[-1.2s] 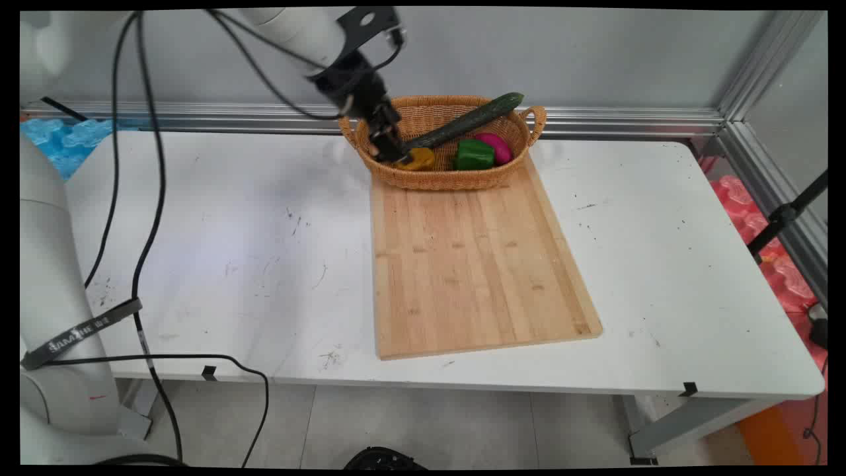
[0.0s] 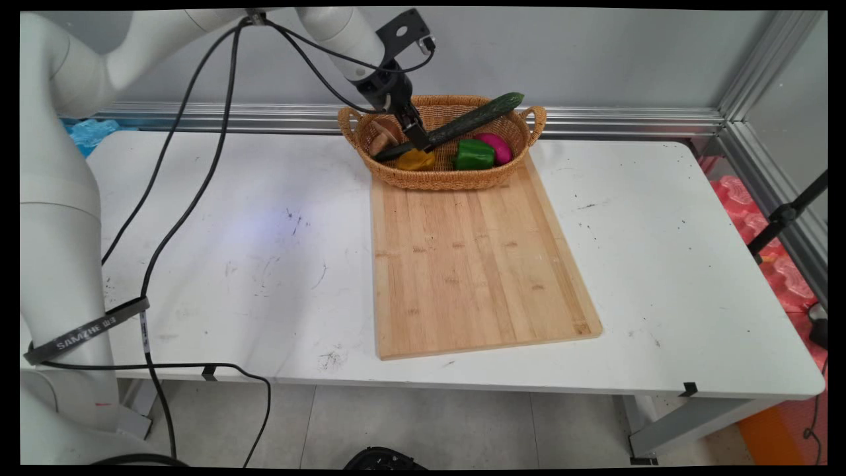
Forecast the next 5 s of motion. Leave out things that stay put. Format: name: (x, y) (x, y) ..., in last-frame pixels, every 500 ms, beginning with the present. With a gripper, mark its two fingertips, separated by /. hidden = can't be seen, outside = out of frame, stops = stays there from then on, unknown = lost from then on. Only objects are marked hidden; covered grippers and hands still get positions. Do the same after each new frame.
yellow potato-shaped vegetable: (415, 160) (415, 160) (415, 160) (416, 160) (419, 159) (448, 142) (488, 154) (515, 203) (523, 241) (522, 240) (516, 230)
robot gripper: (424, 145)/(415, 127) (426, 159)/(413, 138) (425, 167)/(410, 146) (427, 169)/(412, 150) (430, 167)/(418, 151) (460, 148)/(449, 133) (502, 162)/(489, 144) (526, 215)/(515, 194) (533, 255)/(523, 233) (531, 253)/(522, 232) (525, 245)/(514, 221)

